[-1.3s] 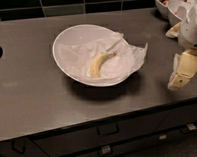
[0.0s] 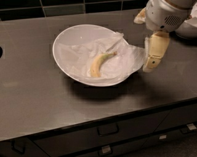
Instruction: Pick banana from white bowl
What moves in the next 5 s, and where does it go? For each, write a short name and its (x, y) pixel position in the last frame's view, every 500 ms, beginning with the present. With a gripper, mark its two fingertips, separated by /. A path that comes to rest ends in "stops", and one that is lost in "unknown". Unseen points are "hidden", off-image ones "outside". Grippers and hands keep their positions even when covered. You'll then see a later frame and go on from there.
robot gripper: (136, 21)/(147, 71) (119, 27)/(135, 68) (118, 26)/(133, 67) (110, 30)/(126, 65) (107, 42)/(118, 64) (103, 43)/(114, 63) (98, 44)/(110, 62) (97, 48)/(107, 64) (95, 51)/(105, 65) (94, 53)/(104, 67) (95, 55)/(104, 68)

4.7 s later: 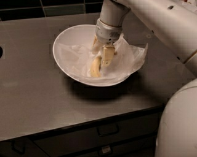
yellow banana: (99, 62) (99, 61) (98, 61) (98, 61) (98, 61) (99, 62) (99, 63) (99, 65) (99, 66) (99, 63) (100, 60)
white paper liner: (103, 61) (103, 61) (103, 61) (103, 61) (103, 61) (103, 61) (103, 61) (101, 62) (99, 61) (98, 62) (97, 62)
robot gripper: (94, 53)/(104, 67) (94, 56)/(103, 68) (93, 57)/(102, 69) (93, 58)/(102, 70) (93, 60)/(101, 70) (92, 61)/(101, 71) (93, 62)/(100, 72) (93, 63)/(99, 72) (94, 64)/(99, 71) (93, 60)/(99, 68) (93, 56)/(98, 64)

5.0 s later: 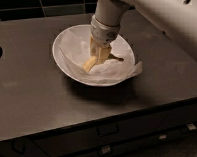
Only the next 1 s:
yellow banana: (100, 60) (104, 57) (107, 55)
robot gripper: (93, 56)/(98, 64) (99, 53)/(104, 61) (103, 48)/(109, 58)

